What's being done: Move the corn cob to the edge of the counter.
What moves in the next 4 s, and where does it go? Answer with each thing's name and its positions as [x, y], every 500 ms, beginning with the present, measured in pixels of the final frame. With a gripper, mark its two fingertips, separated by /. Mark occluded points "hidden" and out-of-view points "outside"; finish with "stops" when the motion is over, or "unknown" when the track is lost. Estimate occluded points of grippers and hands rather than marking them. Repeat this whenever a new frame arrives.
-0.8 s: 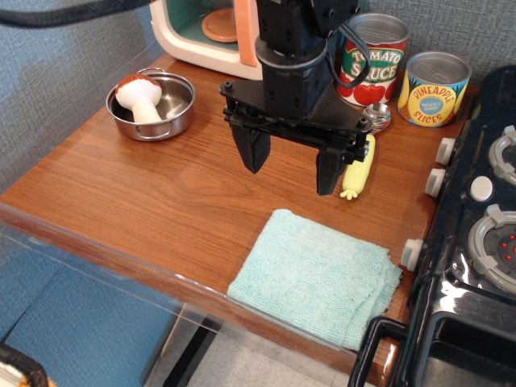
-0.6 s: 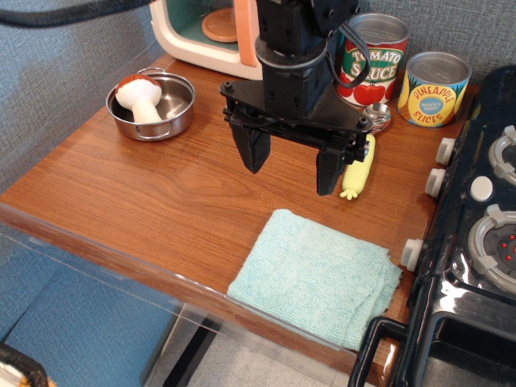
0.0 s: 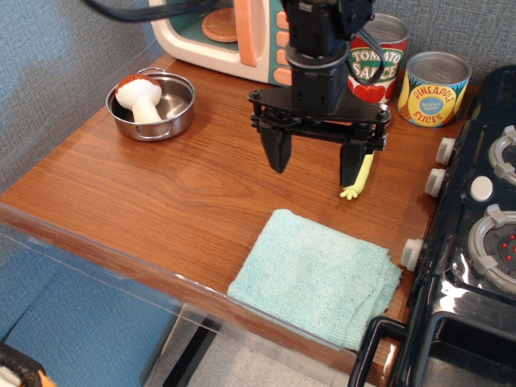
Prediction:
spoon with yellow-green handle: [363, 153] [363, 153] [362, 153] [355, 153] [298, 161] [228, 170] [159, 180] stops
black robot gripper: [280, 172]/[346, 186] [313, 167]/[373, 173] [327, 171]/[374, 175] [335, 177]/[366, 180] [278, 184]/[305, 188] [205, 191]/[232, 197] [132, 198]/[160, 206] [126, 184]/[164, 193] [120, 171]/[168, 180]

